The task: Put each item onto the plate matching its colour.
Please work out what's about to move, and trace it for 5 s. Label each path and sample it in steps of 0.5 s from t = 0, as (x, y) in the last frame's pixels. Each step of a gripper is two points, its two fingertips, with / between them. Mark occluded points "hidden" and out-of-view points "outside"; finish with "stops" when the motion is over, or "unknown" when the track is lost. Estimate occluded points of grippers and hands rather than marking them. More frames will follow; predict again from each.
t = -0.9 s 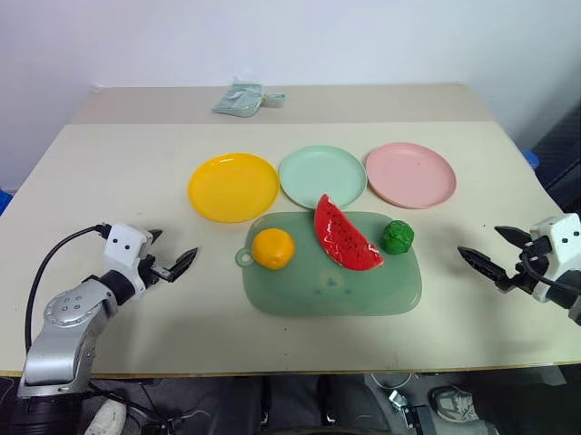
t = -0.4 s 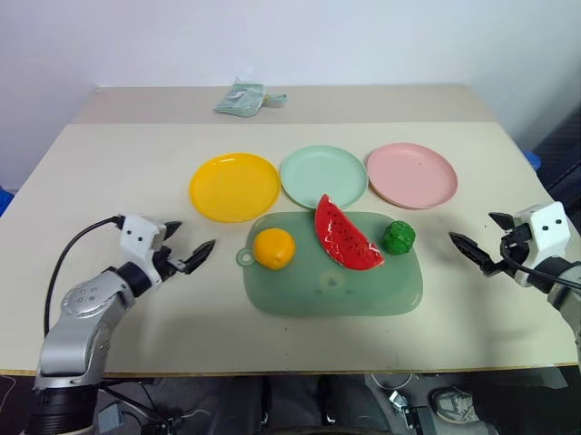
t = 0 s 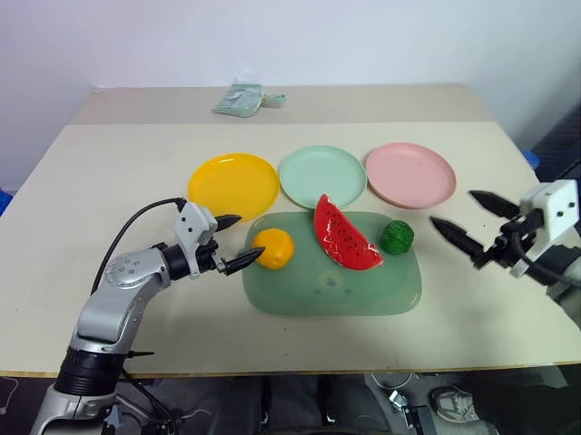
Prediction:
orange-yellow round fruit: (273, 248) (283, 240) (292, 238) (294, 237) (271, 213) (237, 183) (226, 178) stops
red watermelon slice: (344, 238) (344, 238) (343, 237) (342, 237) (342, 237) (345, 236) (346, 236) (360, 191) (408, 161) (416, 166) (414, 170)
left gripper: (242, 217)/(265, 247) (262, 234)/(280, 269) (268, 224)/(288, 257) (282, 219)/(300, 252) (259, 200)/(278, 223) (227, 177)/(250, 187) (216, 186)/(245, 206) (232, 198)/(260, 224) (261, 208)/(288, 237) (264, 213)/(290, 243) (263, 216)/(288, 247)
right gripper: (468, 191)/(429, 217) (371, 239)/(345, 273) (359, 240)/(334, 276) (352, 231)/(327, 271) (349, 226)/(324, 266) (361, 207)/(331, 241) (355, 218)/(337, 235) (371, 181)/(358, 190) (413, 147)/(399, 162) (425, 192)/(401, 214) (419, 225)/(390, 247)

